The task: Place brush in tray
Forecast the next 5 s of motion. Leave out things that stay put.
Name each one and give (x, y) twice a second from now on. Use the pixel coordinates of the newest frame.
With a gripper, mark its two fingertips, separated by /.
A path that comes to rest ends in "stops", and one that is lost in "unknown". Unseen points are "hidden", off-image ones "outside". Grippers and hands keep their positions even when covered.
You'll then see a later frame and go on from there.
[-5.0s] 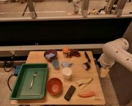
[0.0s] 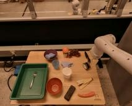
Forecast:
robot's right gripper: (92, 66)/(88, 54) (91, 66)/(88, 53) (91, 66)/(87, 53) (90, 65)/(87, 53) (90, 65)/(87, 53) (90, 65)/(86, 53) (89, 65)/(86, 53) (89, 65)/(86, 53) stops

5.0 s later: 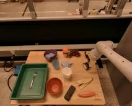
robot's right gripper: (89, 66)/(86, 54) (89, 66)/(85, 55) (90, 67)/(85, 55) (90, 68)/(85, 56) (90, 68)/(85, 57) (91, 69)/(85, 57) (90, 69)/(84, 58) (90, 70)/(83, 59) (90, 70)/(83, 60) (88, 68)/(84, 62) (86, 66)/(85, 64)

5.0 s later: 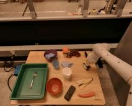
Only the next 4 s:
robot's right gripper: (86, 66)/(85, 64) (86, 64)/(85, 62) (85, 62)/(84, 60) (83, 60)/(81, 59) (81, 60)/(79, 58) (78, 60)/(76, 59) (76, 61)/(73, 59) (84, 59)/(74, 51) (89, 57)/(79, 49)

